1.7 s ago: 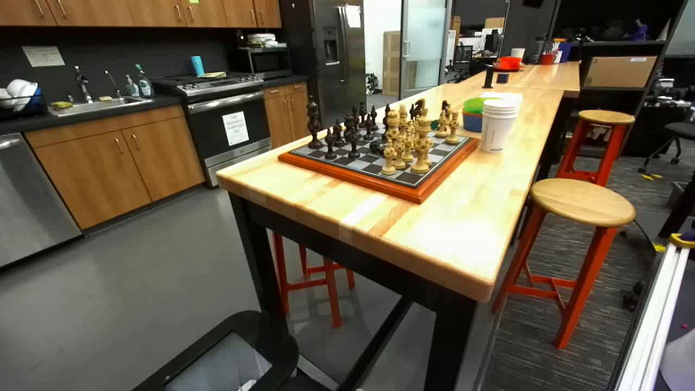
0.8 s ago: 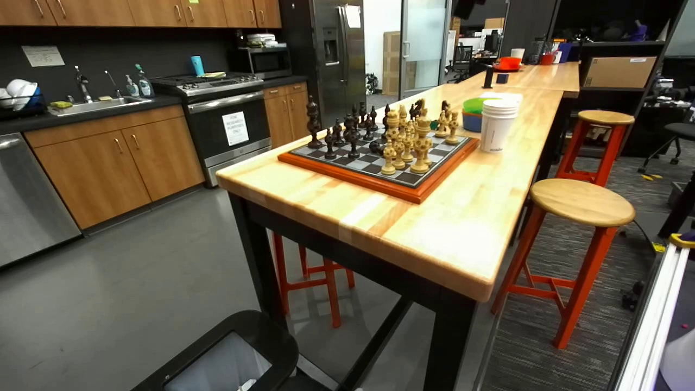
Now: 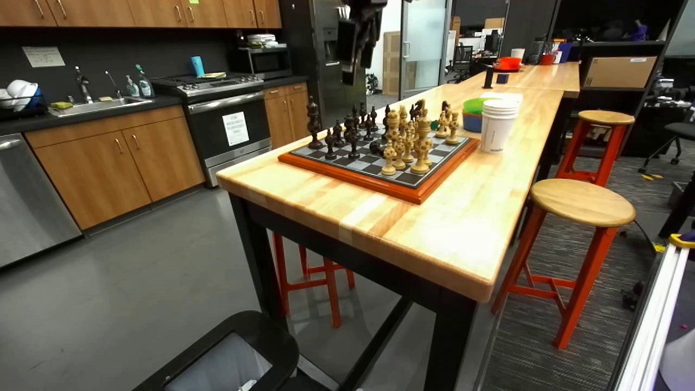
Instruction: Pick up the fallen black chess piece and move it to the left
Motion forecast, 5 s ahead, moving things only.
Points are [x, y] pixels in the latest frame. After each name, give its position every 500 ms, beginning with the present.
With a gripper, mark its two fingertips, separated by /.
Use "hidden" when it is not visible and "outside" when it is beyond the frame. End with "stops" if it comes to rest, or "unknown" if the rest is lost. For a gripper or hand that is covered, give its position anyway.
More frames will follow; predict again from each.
black chess piece: [376, 147] [376, 147] [376, 147] [376, 147] [376, 147] [376, 147] [375, 147] [373, 146] [371, 134] [368, 111] [365, 93]
gripper: [364, 69]/[349, 85] [370, 87]/[358, 103] [379, 99]/[370, 114] [381, 116]/[371, 131] [380, 126]/[368, 140] [379, 135]/[367, 148] [376, 145]/[367, 155] [374, 150]/[370, 154] [372, 138]/[368, 142] [367, 106]/[363, 111] [367, 97]/[362, 101]

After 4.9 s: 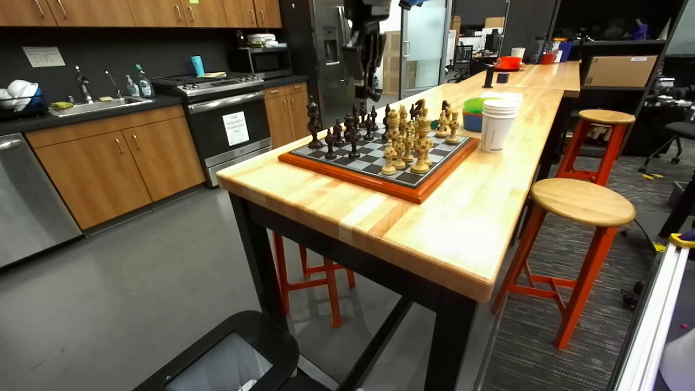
black chess piece: [365, 91] [366, 105] [368, 120] [369, 132] [373, 139] [376, 146] [377, 153] stops
gripper: [366, 95]/[361, 99] [371, 110]/[365, 115] [369, 123]/[364, 128] [370, 135]/[365, 140] [375, 143]/[370, 148] [378, 149]/[374, 154] [378, 157]/[374, 162] [380, 156]/[374, 164] [373, 151]/[368, 156] [374, 130]/[370, 135] [403, 70]/[397, 76]

